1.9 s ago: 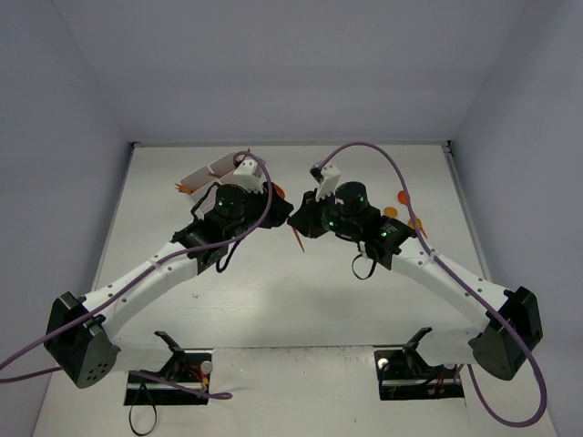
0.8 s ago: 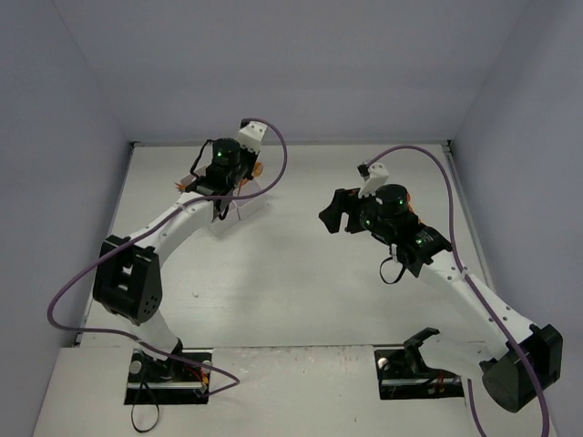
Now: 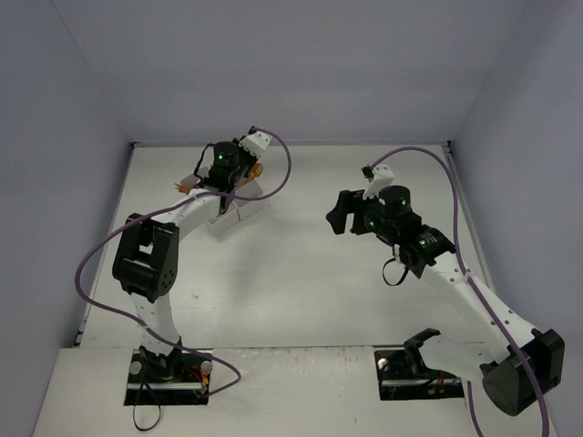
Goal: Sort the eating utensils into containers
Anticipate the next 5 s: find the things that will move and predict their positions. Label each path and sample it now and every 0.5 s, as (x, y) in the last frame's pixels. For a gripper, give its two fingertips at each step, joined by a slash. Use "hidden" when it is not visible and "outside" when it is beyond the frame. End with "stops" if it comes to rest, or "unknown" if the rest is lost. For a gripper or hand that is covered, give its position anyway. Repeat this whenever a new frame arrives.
yellow-orange plastic spoon: hidden hidden hidden (411, 240) (408, 240) (388, 236) (334, 215) (307, 226) (300, 233) (284, 228) (219, 207)
robot's left gripper: (247, 150)/(249, 152) (245, 163)/(251, 168) (228, 149)/(250, 159) (217, 171)/(245, 176) (210, 200)/(238, 205) (231, 205)/(255, 209) (262, 197)/(285, 203) (276, 197)/(298, 203) (287, 204)/(290, 205) (266, 203)/(269, 204) (182, 191)/(185, 190)
robot's right gripper: (328, 215)/(354, 210) (331, 217)/(358, 213) (373, 217)/(399, 224) (396, 239)/(414, 248) (407, 240)/(414, 245) (389, 233)/(392, 234) (327, 214)/(330, 213) (303, 227)/(306, 225) (297, 232)/(299, 230) (286, 237)/(310, 219) (316, 220)/(346, 210)

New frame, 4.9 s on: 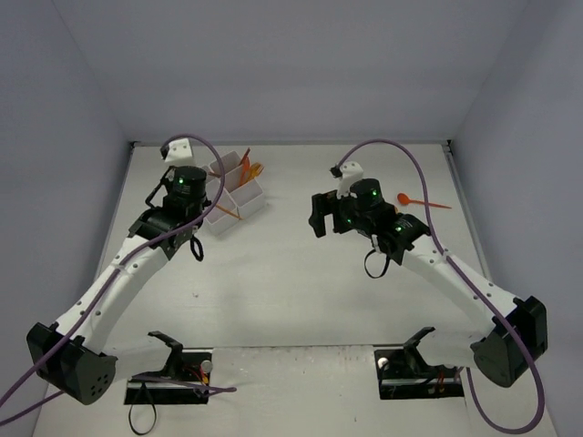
yellow-orange plastic spoon: (219, 207) hidden hidden hidden hidden (209, 223) hidden hidden hidden hidden hidden
teal plastic spoon: hidden hidden hidden (364, 215) (364, 215) (364, 216) (322, 230) (297, 233) (290, 238) (288, 239) hidden
robot's left gripper: (190, 190)/(194, 189) (177, 189)/(180, 187) (189, 197)/(192, 196) (191, 205)/(202, 199) (185, 208)/(211, 196) (188, 201)/(218, 191) (220, 212)/(248, 210) (244, 217)/(270, 220) (255, 215)/(277, 220) (271, 218)/(273, 218) (244, 204)/(247, 204)
robot's right gripper: (310, 221)/(340, 210) (323, 224)/(354, 216) (330, 225)/(362, 218) (340, 221)/(371, 221) (353, 207)/(382, 213) (352, 215)/(369, 217) (323, 235)/(325, 235) (294, 233)/(296, 231) (287, 242)/(289, 240) (286, 244)/(289, 241) (291, 234)/(316, 221)

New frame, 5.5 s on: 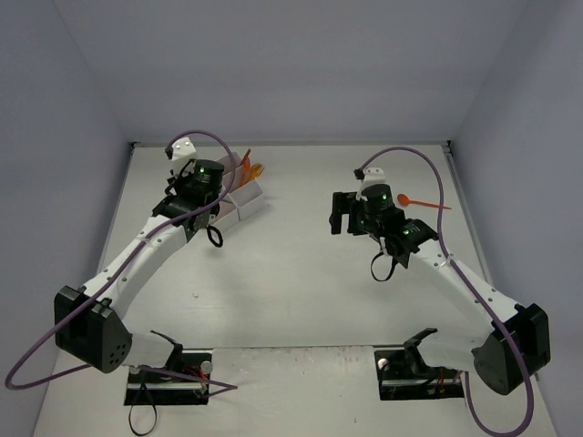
yellow-orange plastic spoon: hidden (387, 225) (387, 225) (387, 225) (386, 226) (361, 219) (305, 220) (285, 227) (282, 226) (281, 223) (275, 218)
robot's left gripper: (187, 189)/(190, 187) (191, 193)/(194, 192) (195, 206)/(201, 203) (185, 212)/(212, 200) (182, 207)/(214, 198) (202, 212)/(233, 208) (232, 208)/(259, 207) (250, 204)/(274, 202) (262, 204)/(275, 200) (272, 197)/(275, 195) (271, 193)/(272, 192)
robot's right gripper: (331, 219)/(362, 216) (338, 220)/(370, 218) (367, 217)/(398, 226) (376, 216)/(403, 229) (376, 220)/(394, 228) (358, 218)/(361, 218) (299, 221)/(301, 220) (283, 227)/(285, 225) (281, 223)/(283, 221) (281, 223)/(283, 220) (274, 231)/(296, 208)

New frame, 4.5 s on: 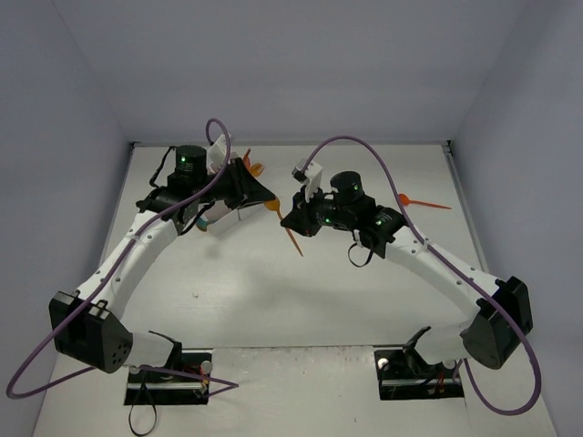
yellow-orange plastic spoon: (281, 223) (274, 218) (237, 190) (220, 188) (215, 207) (212, 220) (213, 221) (213, 221) (213, 221) hidden hidden
red-orange plastic spoon: (420, 202) (420, 202) (420, 202) (420, 202) (420, 202) (420, 202) (420, 202) (420, 202) (420, 202) (416, 209) (404, 213)
robot's left gripper: (272, 198)/(275, 196) (272, 194)/(274, 193) (229, 170)/(231, 169) (218, 167)/(220, 166) (210, 191)/(214, 189) (194, 205)/(211, 194) (183, 199)/(205, 187) (191, 209)/(215, 202) (196, 217)/(219, 211) (198, 219)/(221, 214) (197, 223)/(220, 218)
robot's right gripper: (281, 223)/(283, 221) (274, 231)/(294, 209) (305, 215)/(331, 197) (317, 219)/(345, 202) (318, 219)/(347, 204) (323, 207)/(355, 199) (392, 171)/(423, 182) (422, 184)/(450, 195) (417, 193)/(442, 202) (402, 209)/(428, 216) (398, 218)/(409, 219)

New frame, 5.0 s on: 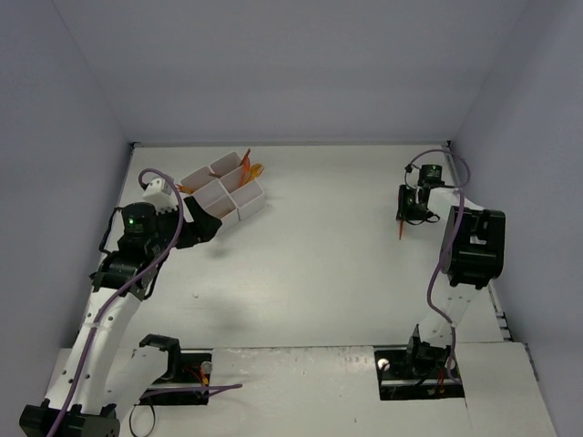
red-orange plastic spoon: (403, 213) (350, 210) (274, 223) (260, 225) (262, 222) (263, 225) (263, 226) (228, 214) (208, 198) (208, 194) hidden
robot's left gripper: (196, 225)/(219, 220) (199, 222)/(222, 217) (217, 213)/(236, 208) (225, 200)/(242, 201) (224, 204)/(245, 208) (233, 204)/(245, 206) (242, 206)/(245, 206) (206, 199)/(210, 199) (184, 184)/(187, 183) (191, 189)/(195, 188) (197, 195)/(204, 194)
robot's right gripper: (396, 219)/(403, 219) (335, 222)/(337, 221) (279, 225)/(281, 223) (265, 235)/(267, 233) (267, 231)/(268, 229) (266, 232)/(268, 230) (268, 235)/(271, 231) (291, 228)/(320, 210) (329, 225)/(363, 215) (338, 227)/(372, 218) (338, 226)/(373, 217)

